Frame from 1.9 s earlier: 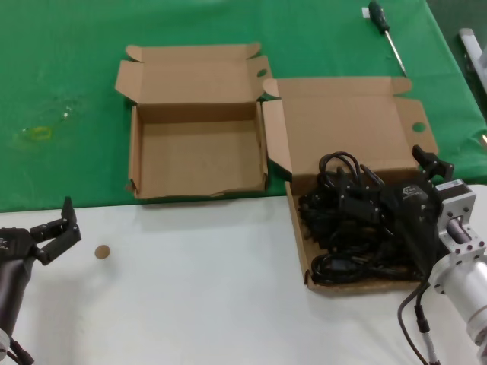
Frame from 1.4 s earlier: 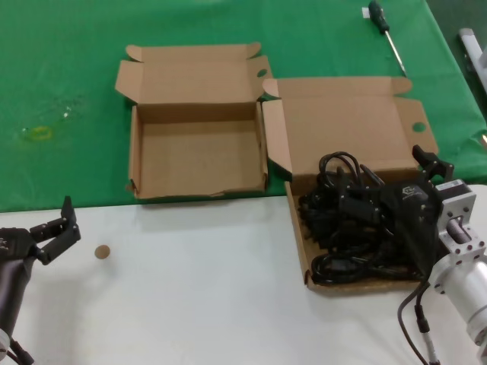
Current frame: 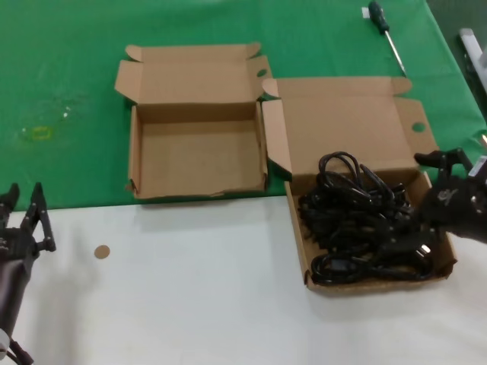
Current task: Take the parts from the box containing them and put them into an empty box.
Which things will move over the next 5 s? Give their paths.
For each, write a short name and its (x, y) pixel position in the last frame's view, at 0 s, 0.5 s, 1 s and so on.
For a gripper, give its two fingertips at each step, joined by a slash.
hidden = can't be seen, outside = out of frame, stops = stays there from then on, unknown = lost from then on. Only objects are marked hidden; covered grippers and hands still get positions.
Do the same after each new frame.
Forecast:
bundled black power cord: (370, 199) (370, 199) (370, 199) (371, 197) (373, 192) (375, 188) (359, 174) (332, 153) (294, 134) (239, 130) (196, 129)
robot's right gripper: (373, 220)/(418, 159) (394, 243)/(406, 165) (383, 229)/(390, 155) (379, 216)/(387, 154) (373, 204)/(377, 169) (381, 199)/(383, 182) (390, 193)/(392, 181) (370, 169)/(372, 157) (306, 147)/(307, 134) (236, 144)/(237, 132) (205, 140)/(206, 129)

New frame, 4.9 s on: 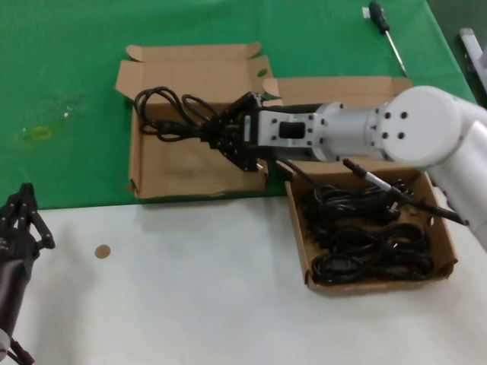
bundled black power cord: (196, 128) (197, 134) (198, 139) stops
robot's left gripper: (26, 189)/(33, 189) (26, 189)/(33, 189) (26, 189)/(33, 189) (26, 189)/(33, 189) (26, 189)/(33, 189) (21, 190)/(37, 189) (4, 194)/(52, 191) outside/(62, 194) outside/(69, 198) stops
robot's right gripper: (209, 139)/(209, 128) (207, 139)/(207, 128) (210, 138)/(210, 127) (214, 141)/(214, 113) (220, 145)/(223, 94) (214, 156)/(232, 91) (222, 160)/(260, 96) (247, 159)/(302, 108) (289, 162)/(354, 127) (338, 171)/(410, 152) (342, 172)/(414, 154)

